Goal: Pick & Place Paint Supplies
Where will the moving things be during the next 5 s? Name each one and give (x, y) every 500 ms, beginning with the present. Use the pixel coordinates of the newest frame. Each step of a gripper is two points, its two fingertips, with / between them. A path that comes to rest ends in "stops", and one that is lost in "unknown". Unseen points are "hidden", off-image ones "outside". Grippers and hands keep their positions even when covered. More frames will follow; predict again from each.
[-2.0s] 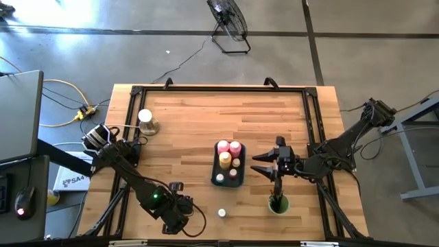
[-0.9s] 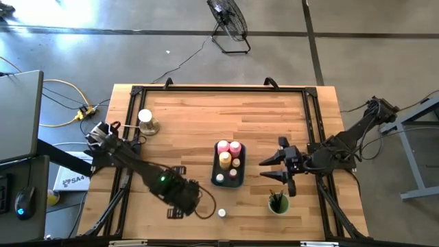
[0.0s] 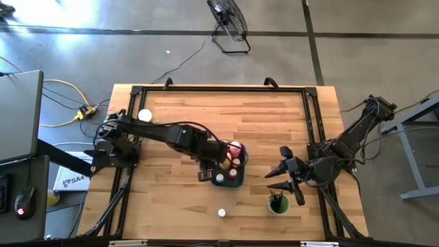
robot's left gripper: (212, 156)/(213, 163) (217, 162)/(218, 168) (219, 167)/(220, 172) (221, 167)/(221, 173) (222, 167)/(222, 173) (221, 165)/(222, 177) (218, 163)/(220, 174) (228, 153)/(231, 165) (218, 140)/(221, 154) (185, 130)/(194, 143) (181, 129)/(189, 143)
robot's right gripper: (268, 186)/(266, 178) (268, 186)/(267, 178) (269, 186)/(267, 178) (269, 185)/(267, 177) (269, 185)/(267, 177) (269, 185)/(267, 177) (268, 185)/(267, 177) (266, 182)/(265, 174) (264, 182)/(262, 174) (250, 179)/(248, 171) (243, 177)/(241, 169)

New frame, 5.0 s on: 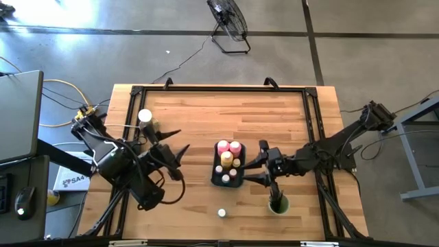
robot's left gripper: (181, 129)/(189, 143) (189, 117)/(198, 128) (217, 106)/(222, 118) (206, 102)/(210, 115) (180, 102)/(184, 115) (178, 104)/(182, 116) (178, 104)/(183, 116) (175, 102)/(180, 114) (178, 109)/(182, 121) (179, 111)/(182, 123) (184, 114)/(187, 126)
robot's right gripper: (243, 177)/(241, 169) (242, 175)/(240, 167) (242, 175)/(241, 167) (241, 169)/(240, 162) (233, 173)/(231, 165) (228, 192)/(225, 183) (222, 198)/(219, 191) (219, 200)/(216, 193) (215, 204)/(212, 197) (220, 215)/(217, 207) (222, 214)/(219, 207)

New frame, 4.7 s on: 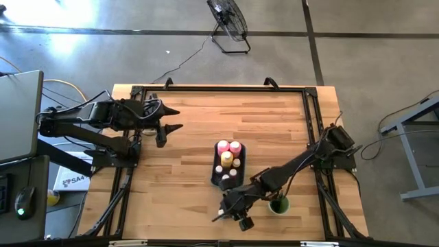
small white-capped paint bottle: (222, 213) hidden hidden hidden hidden hidden hidden hidden hidden (222, 204) (233, 179)
robot's right gripper: (224, 217)/(221, 209) (222, 216)/(219, 209) (221, 220)/(216, 208) (221, 219)/(217, 208) (225, 217)/(221, 208) (223, 218)/(220, 209) (223, 219)/(219, 210) (222, 218)/(219, 212) (222, 218)/(220, 212) (222, 208)/(220, 202) (234, 185)/(232, 178)

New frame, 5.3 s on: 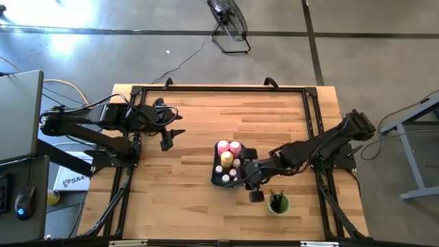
robot's left gripper: (183, 118)/(186, 129) (183, 117)/(186, 129) (183, 117)/(186, 129) (182, 116)/(186, 128) (182, 116)/(186, 128) (182, 117)/(185, 129) (184, 123)/(186, 135) (186, 113)/(190, 124) (184, 110)/(190, 120) (187, 116)/(189, 121) (189, 124)/(189, 124)
robot's right gripper: (237, 184)/(236, 178) (237, 182)/(236, 176) (235, 183)/(235, 177) (236, 183)/(236, 177) (236, 185)/(235, 175) (241, 182)/(240, 173) (253, 168)/(252, 165) (254, 166)/(254, 166) (254, 166)/(254, 166) (252, 159)/(252, 159) (251, 157)/(251, 157)

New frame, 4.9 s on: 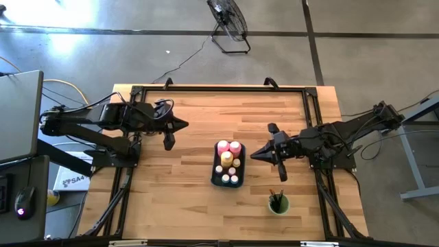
robot's left gripper: (189, 123)/(189, 123) (189, 127)/(189, 128) (190, 124)/(190, 124) (172, 132)/(172, 132) (159, 135)/(159, 136) (148, 129)/(148, 130) (133, 126)/(133, 126) (123, 122)/(123, 123) (122, 122)/(121, 123) (121, 122)/(121, 123) (138, 133)/(138, 134)
robot's right gripper: (251, 157)/(251, 156) (253, 162)/(253, 162) (252, 160)/(252, 160) (274, 146)/(274, 146) (298, 137)/(298, 137) (317, 128)/(317, 128) (328, 124)/(328, 124) (337, 121)/(337, 120) (349, 116)/(349, 116) (353, 115)/(353, 115) (320, 136)/(320, 136)

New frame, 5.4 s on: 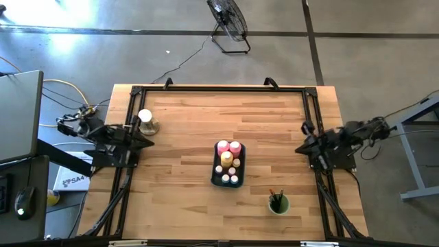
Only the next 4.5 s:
robot's left gripper: (156, 144)/(156, 145) (166, 145)/(166, 145) (172, 147)/(172, 147) (172, 147)/(172, 148) stops
robot's right gripper: (297, 150)/(297, 150) (284, 155)/(283, 155) stops

